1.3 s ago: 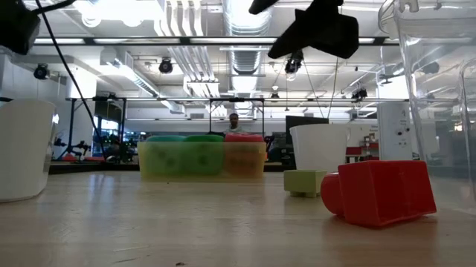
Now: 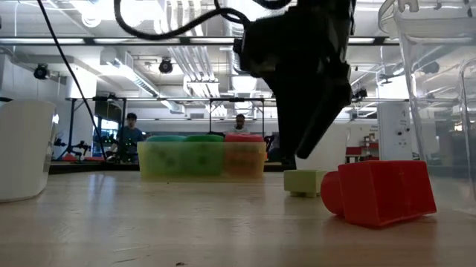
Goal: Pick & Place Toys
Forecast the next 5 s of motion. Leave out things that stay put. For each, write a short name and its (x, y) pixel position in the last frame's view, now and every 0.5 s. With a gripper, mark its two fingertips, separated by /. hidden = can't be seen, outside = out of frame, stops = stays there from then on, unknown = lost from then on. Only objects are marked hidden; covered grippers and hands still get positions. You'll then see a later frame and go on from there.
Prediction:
light green toy block: (305, 183) (306, 183) (306, 183) (307, 182) (255, 116) hidden hidden hidden hidden hidden hidden
robot's left gripper: outside outside outside outside (5, 87)/outside (99, 31)/outside outside outside outside outside outside
robot's right gripper: (282, 155)/(297, 156) (291, 181)/(305, 177) (299, 184)/(308, 182) (297, 182)/(304, 180) (246, 115)/(254, 120) (194, 1)/(205, 18) outside outside outside outside outside

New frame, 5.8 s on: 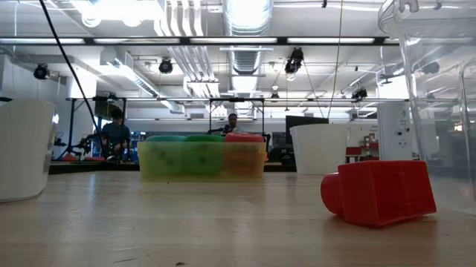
robot's right gripper: outside outside outside outside outside outside outside/(245, 14) (281, 6)/(267, 50) (296, 28)/(277, 64) (311, 51)/(290, 77) (324, 55)/(298, 82)

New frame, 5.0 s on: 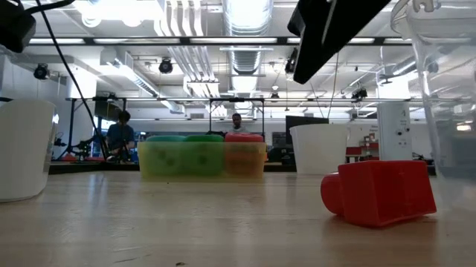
red toy block: (379, 193) (379, 193) (379, 193) (379, 193) (379, 193) (379, 193) (378, 193) (378, 193) (381, 194) (386, 196) (324, 92)
clear plastic bin: (446, 100) (452, 98) (457, 96) stops
robot's left gripper: outside outside outside outside outside outside outside outside outside (48, 57)/(39, 23) (61, 50)/(56, 13)
robot's right gripper: (324, 55)/(298, 82) (344, 81)/(313, 102) (355, 83)/(322, 103) (318, 32)/(296, 66) (317, 60)/(296, 85) (335, 107)/(304, 113) (397, 156)/(331, 149) (390, 192)/(322, 175) (403, 229)/(348, 209) (383, 221)/(346, 208) (316, 123)/(296, 121)

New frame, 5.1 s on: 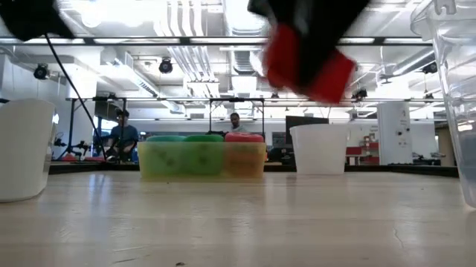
robot's left gripper: (74, 38)/outside outside outside outside outside outside outside outside outside outside outside
robot's right gripper: (293, 88)/(279, 90) outside outside outside outside outside outside outside outside (350, 6)/(345, 19) outside/(367, 14)

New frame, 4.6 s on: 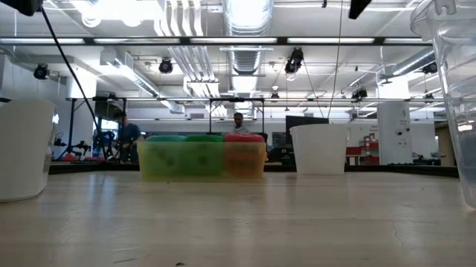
robot's left gripper: outside outside outside outside outside (39, 40)/(35, 4) (116, 40)/(124, 23) (121, 25)/(121, 24) (117, 54)/(117, 53) (113, 75)/(113, 74) (108, 74)/(108, 73)
robot's right gripper: (354, 7)/(352, 19) outside/(370, 19) (388, 14)/(380, 44) (387, 7)/(377, 38) (386, 6)/(376, 37) (375, 0)/(369, 32) outside/(363, 1) outside outside (371, 39)/(371, 40) (362, 61)/(362, 61)

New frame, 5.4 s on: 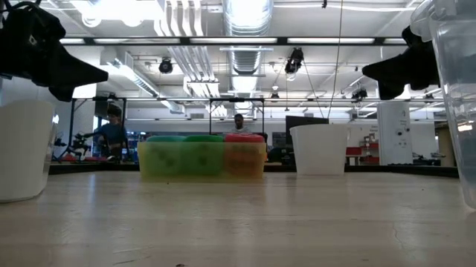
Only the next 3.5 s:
robot's left gripper: (108, 76)/(107, 75) (94, 43)/(93, 42) (99, 46)/(98, 45) stops

